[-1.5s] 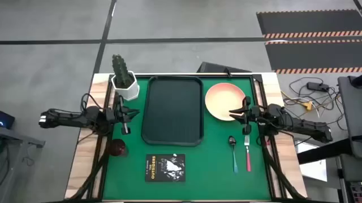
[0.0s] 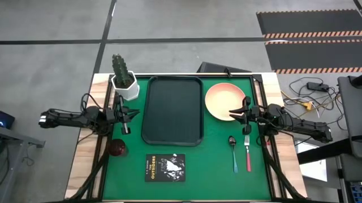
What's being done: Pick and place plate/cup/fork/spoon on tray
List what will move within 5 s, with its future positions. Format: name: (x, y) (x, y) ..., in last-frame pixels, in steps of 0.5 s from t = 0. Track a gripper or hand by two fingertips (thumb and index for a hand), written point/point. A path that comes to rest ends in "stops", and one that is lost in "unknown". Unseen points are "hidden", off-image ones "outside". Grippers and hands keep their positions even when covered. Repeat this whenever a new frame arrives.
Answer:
robot's left gripper: (142, 111)/(142, 112) (142, 111)/(142, 112) (142, 111)/(142, 112) (142, 112)/(142, 112) (144, 107)/(144, 107) (162, 116)/(162, 116) (131, 134)/(131, 134) (124, 140)/(124, 140) (123, 146)/(126, 148) (123, 150)/(127, 152) (123, 154)/(123, 154)

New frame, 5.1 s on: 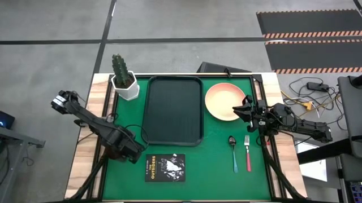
robot's left gripper: (123, 155)/(123, 155) (148, 140)/(148, 140) (163, 108)/(163, 108) (157, 88)/(157, 88) (156, 85)/(156, 85) (157, 85)/(157, 86) (155, 78)/(156, 80) (160, 94)/(161, 97) (155, 105)/(155, 108) stops
robot's right gripper: (232, 111)/(232, 109) (233, 111)/(232, 109) (233, 111)/(232, 109) (233, 111)/(232, 109) (233, 108)/(233, 106) (233, 108)/(233, 106) (233, 107)/(233, 105) (232, 106)/(232, 104) (226, 107)/(226, 105) (216, 111)/(216, 109) (217, 118)/(218, 116)

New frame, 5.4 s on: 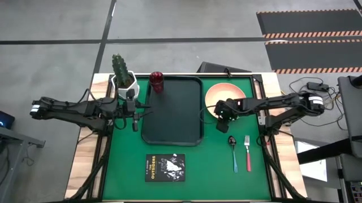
peach plate: (225, 101) (225, 101) (219, 102) (201, 104) (184, 106) (173, 109) stops
robot's right gripper: (216, 120)/(217, 116) (216, 121)/(217, 119) (217, 117)/(217, 117) (206, 115)/(206, 115) (183, 124)/(183, 124) (174, 126)/(174, 126) (174, 127)/(174, 127) (175, 128)/(175, 124) (188, 136)/(190, 132) (218, 149)/(222, 148) (227, 151)/(232, 150)

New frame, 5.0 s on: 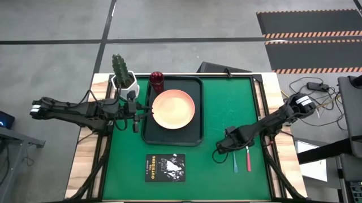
blue-handled spoon: (234, 153) (234, 153) (230, 153) (222, 151) (193, 156) (182, 155) (180, 150) (179, 145) (177, 140) (169, 125) (167, 114)
robot's left gripper: (153, 108)/(153, 111) (153, 109)/(153, 112) (153, 109)/(153, 112) (154, 110)/(154, 113) (161, 122)/(160, 126) (171, 140)/(170, 143) (179, 137)/(175, 145) (179, 138)/(179, 139) (176, 134)/(176, 134) (162, 113)/(162, 113) (159, 105)/(159, 105)
robot's right gripper: (227, 151)/(232, 150) (228, 152)/(232, 151) (229, 152)/(230, 152) (215, 149)/(216, 148) (189, 155)/(189, 155) (184, 156)/(184, 156) (180, 151)/(180, 151) (178, 145)/(178, 145) (179, 137)/(176, 135) (180, 126)/(177, 122) (183, 127)/(185, 121)

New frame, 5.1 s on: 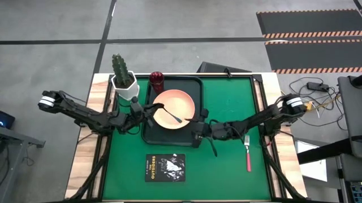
blue-handled spoon: (167, 112) (169, 112) (169, 112) (170, 114) (172, 116) (183, 134) (183, 135) (179, 135) stops
robot's left gripper: (159, 104)/(159, 104) (162, 104)/(162, 104) (162, 104)/(162, 104) (162, 105)/(162, 105) (160, 107)/(162, 111) (151, 102)/(154, 108) stops
robot's right gripper: (182, 125)/(184, 119) (171, 114)/(175, 109) (170, 111)/(171, 110) (172, 112)/(172, 112) (174, 116)/(174, 116) (189, 139)/(189, 139) (181, 134)/(181, 134) (176, 136)/(176, 136) (178, 136)/(179, 133) (198, 142)/(199, 140) (230, 160)/(233, 159)

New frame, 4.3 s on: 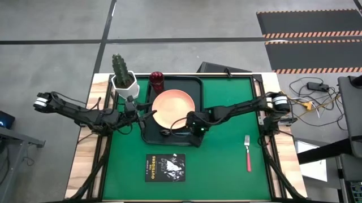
pink-handled fork: (248, 153) (248, 153) (248, 153) (248, 153) (245, 151) (232, 134) (210, 104) (192, 81) (185, 80) (183, 83) (183, 84)
hand on the right: outside outside outside outside outside outside outside (213, 197)/(212, 188) (208, 194)/(206, 185) (205, 192)/(200, 180) outside
robot's left gripper: (153, 103)/(156, 109) (153, 104)/(156, 109) (153, 103)/(156, 109) (152, 103)/(156, 109) (152, 102)/(155, 109) (150, 101)/(153, 107) (147, 98)/(150, 105) (145, 97)/(149, 103) stops
robot's right gripper: (188, 140)/(189, 137) (217, 151)/(219, 150) (243, 162)/(247, 161) (245, 156)/(250, 155) (244, 155)/(245, 155) (229, 135)/(230, 135) (204, 97)/(204, 97) (189, 77)/(189, 77) (182, 79)/(182, 79) (181, 83)/(181, 81) (182, 84)/(182, 80)

